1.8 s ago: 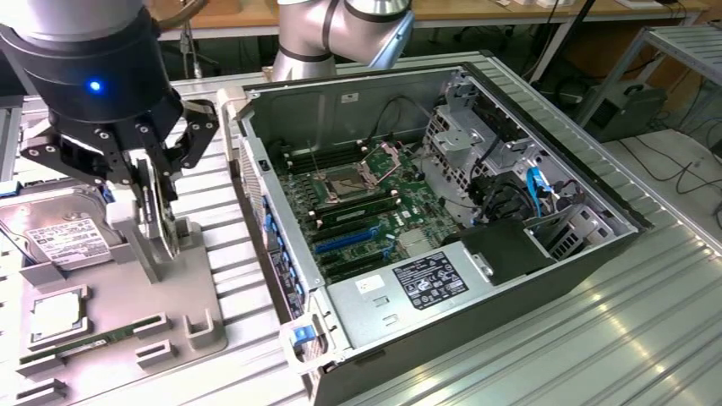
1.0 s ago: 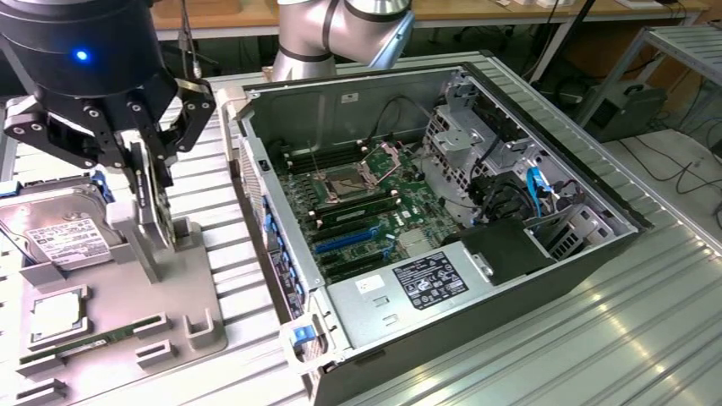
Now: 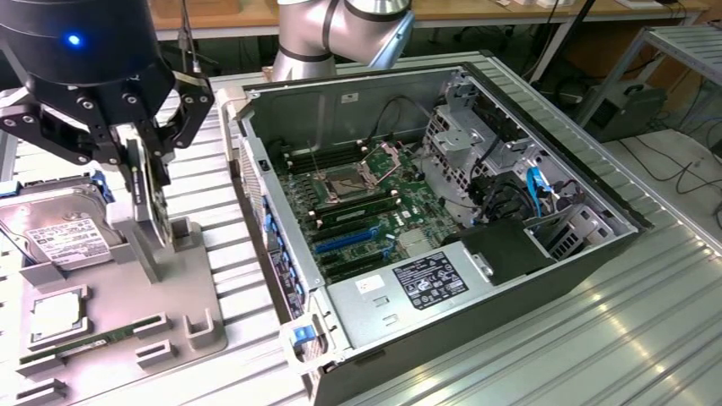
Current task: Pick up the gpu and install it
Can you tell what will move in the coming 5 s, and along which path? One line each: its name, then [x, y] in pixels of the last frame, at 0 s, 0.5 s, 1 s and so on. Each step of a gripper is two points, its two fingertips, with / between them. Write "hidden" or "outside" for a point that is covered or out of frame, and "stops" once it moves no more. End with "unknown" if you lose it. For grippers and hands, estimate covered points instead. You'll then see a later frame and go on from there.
graphics card with black fan: [147, 187] [146, 185] [148, 183] [154, 182] [160, 181] [169, 179] [179, 177] [190, 175] [201, 172] [213, 170] [224, 167]
gripper: [161, 179]/[138, 183] [160, 177]/[137, 181] [160, 177]/[137, 181] [165, 176]/[142, 180] [175, 174]/[152, 178] [184, 172]/[162, 176] [195, 170]/[174, 174] [206, 168]/[185, 172] [218, 165]/[197, 169] [229, 164]/[209, 168] [236, 164]/[215, 167]

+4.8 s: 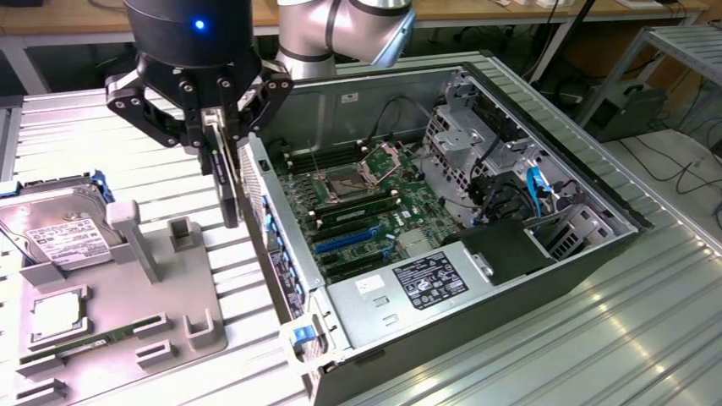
graphics card with black fan: [220, 168] [231, 166] [241, 164] [252, 162] [262, 159] [273, 157] [281, 155] [287, 153] [291, 152] [297, 150] [302, 149]
gripper: [233, 164]/[213, 168] [240, 163]/[220, 166] [252, 160]/[232, 164] [261, 159]/[241, 162] [272, 157]/[253, 160] [281, 155]/[263, 158] [286, 154]/[268, 157] [290, 153]/[272, 157] [295, 152]/[277, 156] [299, 151]/[281, 155] [304, 150]/[286, 154]

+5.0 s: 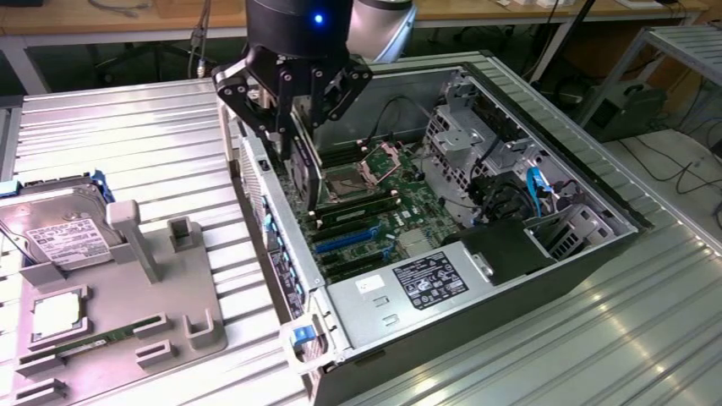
graphics card with black fan: [302, 149] [309, 147] [316, 145] [324, 143] [332, 141] [339, 140] [346, 138] [353, 136] [358, 135] [363, 134] [369, 132]
gripper: [304, 150]/[286, 154] [312, 149]/[294, 152] [318, 148]/[300, 151] [324, 147]/[307, 150] [332, 145]/[315, 148] [338, 144]/[322, 147] [346, 142]/[330, 145] [351, 141]/[336, 144] [357, 140]/[341, 143] [363, 139]/[347, 142] [368, 138]/[353, 141]

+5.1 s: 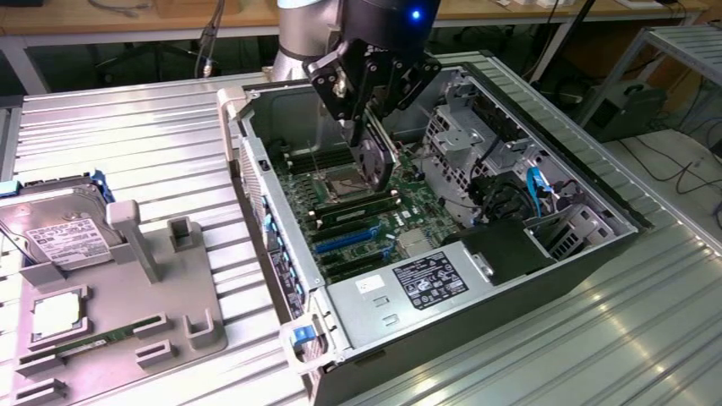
graphics card with black fan: [370, 132] [376, 131] [382, 129] [387, 128] [391, 127] [396, 126] stops
gripper: [369, 138]/[354, 141] [376, 137]/[361, 139] [382, 135]/[367, 138] [387, 134]/[373, 137] [393, 133]/[378, 136] [398, 132]/[384, 135] stops

